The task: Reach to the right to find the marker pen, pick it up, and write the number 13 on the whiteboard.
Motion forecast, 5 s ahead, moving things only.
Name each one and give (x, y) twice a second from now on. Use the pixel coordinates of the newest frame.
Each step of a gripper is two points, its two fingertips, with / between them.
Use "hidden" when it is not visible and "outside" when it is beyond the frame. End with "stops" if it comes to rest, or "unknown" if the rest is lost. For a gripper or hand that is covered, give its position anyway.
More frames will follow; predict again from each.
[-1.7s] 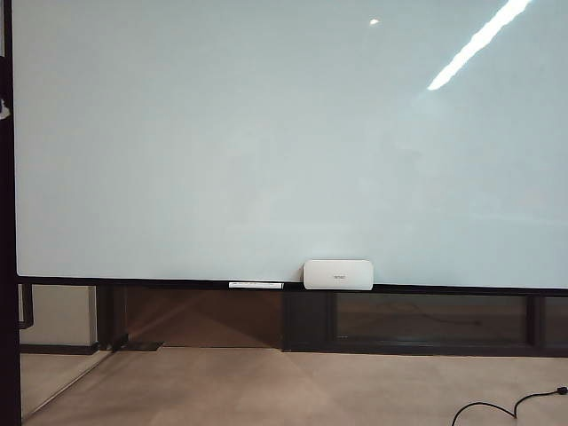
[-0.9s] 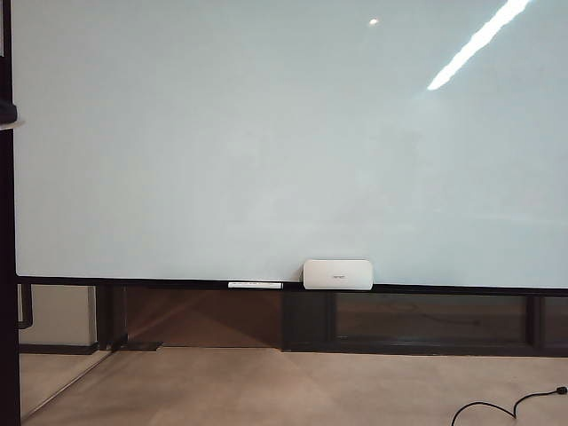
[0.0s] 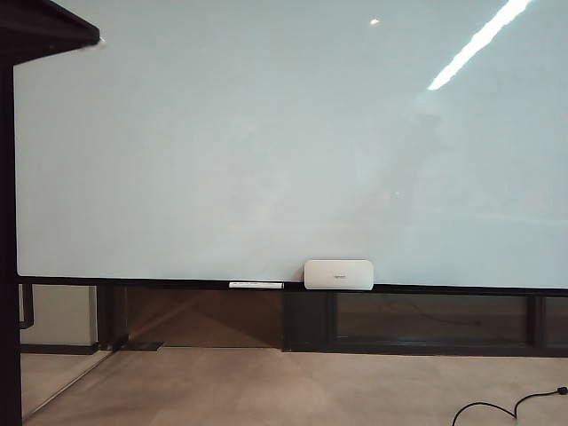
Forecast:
robot's left gripper: (101, 33)/(101, 33) (138, 45)/(138, 45) (178, 73)/(178, 73) (192, 109)/(192, 109) (188, 126)/(188, 126) (193, 127)/(193, 127) (191, 130)/(191, 130) (190, 130)/(190, 130) (185, 132)/(185, 132) stops

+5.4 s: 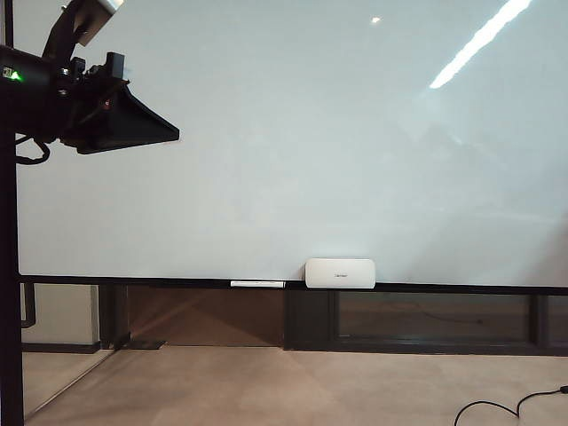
robot's left gripper: (185, 134)/(185, 134) (185, 135)/(185, 135) (185, 136)/(185, 136) (185, 136)/(185, 136) (187, 136)/(187, 136) (199, 132)/(199, 132) (209, 88)/(209, 88) (230, 62)/(230, 62) (185, 7)/(185, 7) outside outside

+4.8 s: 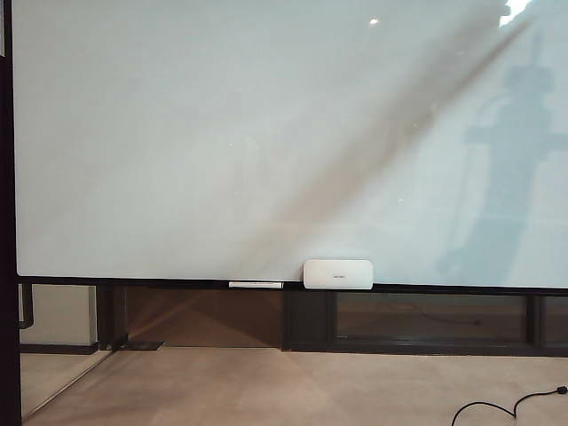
marker pen: hidden hidden (268, 2) hidden hidden hidden hidden hidden (307, 1) (314, 3) (318, 3)

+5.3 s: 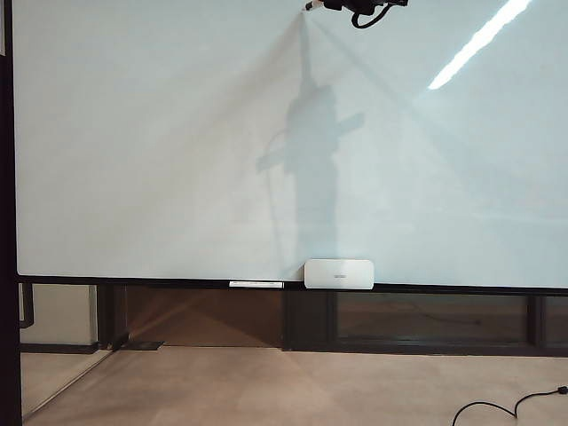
marker pen: (319, 2) (324, 12) (323, 32) (321, 68) (315, 34) (310, 1) hidden hidden (338, 3) (340, 5) (343, 7)
robot's right gripper: outside (333, 5)/(339, 6) (329, 38)/(335, 39) (328, 73)/(334, 74) (318, 49)/(324, 50) outside outside outside outside (346, 2)/(353, 2) (347, 8)/(353, 8)

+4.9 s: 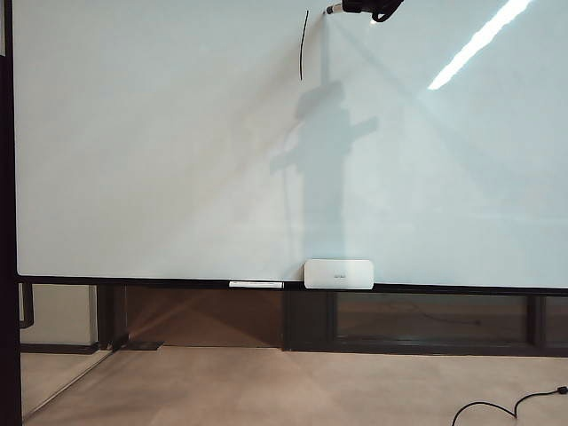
marker pen: (342, 7) (353, 8) (359, 25) (363, 55) (362, 78) (354, 87) (342, 83) (337, 62) (336, 28) (337, 29) (341, 43)
robot's right gripper: (346, 7)/(352, 8) (361, 18)/(368, 18) (367, 26)/(374, 26) (368, 65)/(375, 64) (368, 87)/(374, 87) (358, 94)/(364, 94) (346, 91)/(352, 92) (339, 36)/(346, 36) (341, 33)/(347, 33) (341, 33)/(348, 34) (347, 39)/(353, 40)

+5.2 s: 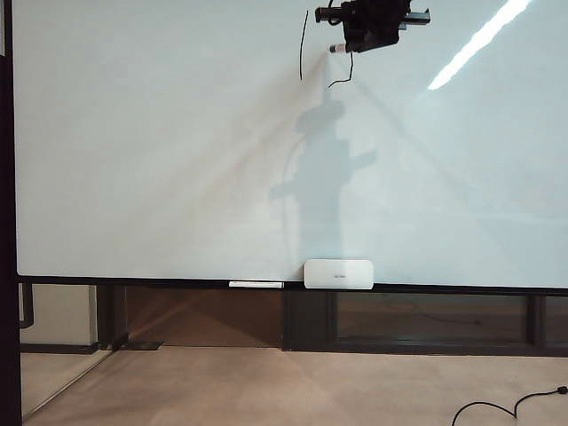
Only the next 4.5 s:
marker pen: (343, 48) (342, 49) (342, 50) (348, 49) (357, 48) hidden hidden hidden hidden hidden
robot's right gripper: (348, 50)/(354, 50) (347, 49)/(354, 49) (347, 53)/(353, 53) (355, 53)/(361, 53) (367, 57)/(373, 56) (369, 37)/(376, 36) outside outside outside outside

